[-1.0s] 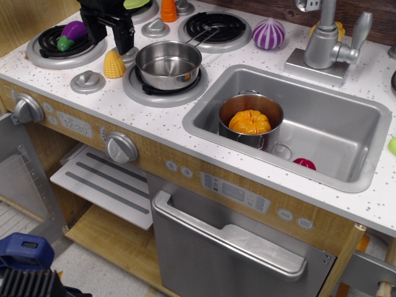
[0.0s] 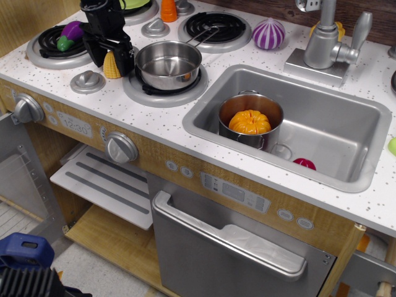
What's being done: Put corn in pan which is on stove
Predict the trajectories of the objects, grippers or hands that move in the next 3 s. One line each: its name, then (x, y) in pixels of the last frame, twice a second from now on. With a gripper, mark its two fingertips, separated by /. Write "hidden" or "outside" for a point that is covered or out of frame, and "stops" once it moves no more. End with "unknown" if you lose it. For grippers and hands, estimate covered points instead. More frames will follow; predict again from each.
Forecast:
yellow toy corn: (114, 65) (113, 65) (111, 59) (132, 40) (147, 25) (165, 46) (182, 67)
black gripper: (100, 67)/(126, 76) (103, 67)/(121, 74) (100, 61)/(119, 68) (120, 41)/(141, 50) (136, 25)/(158, 36) (138, 26)/(166, 38) (140, 26)/(173, 40)

